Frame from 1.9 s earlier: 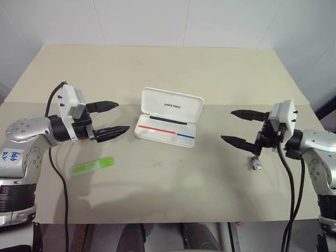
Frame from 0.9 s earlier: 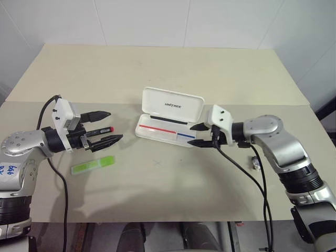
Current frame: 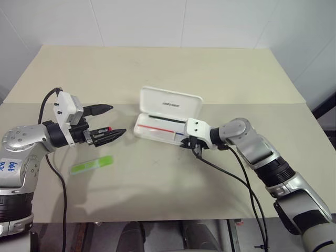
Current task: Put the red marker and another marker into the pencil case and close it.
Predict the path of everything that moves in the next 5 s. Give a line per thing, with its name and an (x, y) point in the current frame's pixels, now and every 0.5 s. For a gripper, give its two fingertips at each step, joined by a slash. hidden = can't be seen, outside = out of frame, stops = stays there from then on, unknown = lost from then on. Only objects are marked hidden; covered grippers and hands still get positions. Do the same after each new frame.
white pencil case: (168, 117) (171, 124) (168, 138) (166, 142) (166, 142) (166, 142) (169, 142) (173, 141) stops
red and black marker: (91, 134) (88, 135) (85, 136) (84, 137) (84, 137) (84, 137) (86, 136) (90, 133) (107, 134) (134, 136) (160, 144)
green highlighter: (92, 165) (89, 167) (86, 169) (85, 170) (85, 170) (85, 170) (87, 169) (92, 165) stops
left gripper: (113, 107)/(127, 130) (109, 131)/(117, 156) (108, 133)/(116, 159) (107, 131)/(113, 158) (104, 129)/(111, 156) (69, 131)/(76, 156) (73, 127)/(79, 148) (85, 129)/(89, 138) (103, 132)/(105, 138) (128, 134)/(129, 142) (155, 141)/(156, 148)
right gripper: (181, 141)/(179, 146) (187, 149)/(186, 153) (188, 162)/(188, 166) (185, 164)/(186, 172) (184, 153)/(187, 167) (197, 104)/(194, 134) (199, 94)/(193, 127) (204, 92)/(196, 126) (213, 100)/(205, 131) (226, 112)/(217, 140) (232, 117)/(221, 145)

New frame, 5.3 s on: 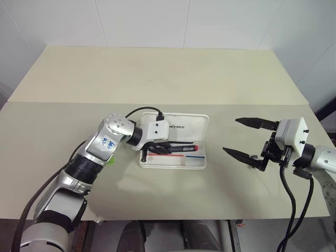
green highlighter: (93, 164) (93, 164) (93, 164) (93, 164) (92, 167) (102, 159) (131, 151) (156, 152) (162, 155) (165, 159) (166, 162)
left gripper: (171, 145)/(172, 152) (150, 146)/(148, 160) (124, 149)/(122, 169) (97, 154)/(94, 179) (84, 164)/(82, 180) (94, 155)/(93, 166) (124, 146)/(122, 157) (148, 147)/(147, 158) (155, 150)/(153, 161) (159, 151)/(156, 164) (162, 138)/(159, 160)
right gripper: (235, 120)/(222, 148) (225, 121)/(216, 152) (211, 124)/(208, 159) (200, 127)/(202, 165) (201, 125)/(200, 161) (203, 121)/(201, 155) (218, 124)/(212, 154) (228, 128)/(219, 157) (231, 127)/(220, 156) (233, 126)/(221, 154) (241, 129)/(228, 153)

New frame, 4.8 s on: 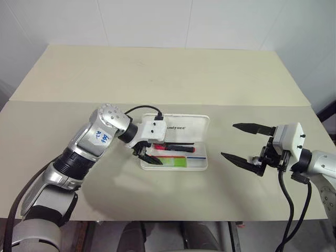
small grey and white eraser: (255, 162) (255, 162) (255, 162) (256, 162) (243, 159) (211, 150) (197, 160) (191, 163) (195, 161) stops
left gripper: (165, 145)/(163, 164) (157, 127)/(154, 154) (144, 117)/(143, 147) (137, 111)/(137, 141) (132, 114)/(134, 144) (130, 121)/(132, 150) (130, 125)/(133, 153) (130, 124)/(134, 152) (130, 122)/(134, 151) (131, 119)/(135, 148) (123, 110)/(128, 133)
right gripper: (233, 125)/(220, 153) (254, 134)/(240, 154) (268, 149)/(249, 160) (259, 157)/(247, 162) (239, 154)/(237, 157) (205, 145)/(204, 150) (193, 157)/(192, 161) (186, 161)/(184, 166) (187, 150)/(190, 166) (187, 128)/(189, 156) (223, 118)/(220, 149)

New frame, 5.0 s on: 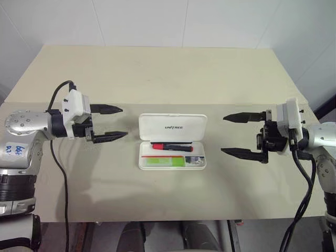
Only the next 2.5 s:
white pencil case: (174, 141) (174, 141) (174, 145) (175, 153) (174, 155) (174, 155)
left gripper: (123, 110)/(128, 133) (122, 110)/(123, 112) (135, 112)/(135, 115) (154, 137)/(154, 140) (165, 152)/(165, 155) (161, 136)/(161, 140)
right gripper: (223, 118)/(220, 149) (226, 110)/(220, 139) (221, 99)/(216, 129) (220, 103)/(214, 133) (215, 107)/(209, 137) (216, 111)/(210, 140)

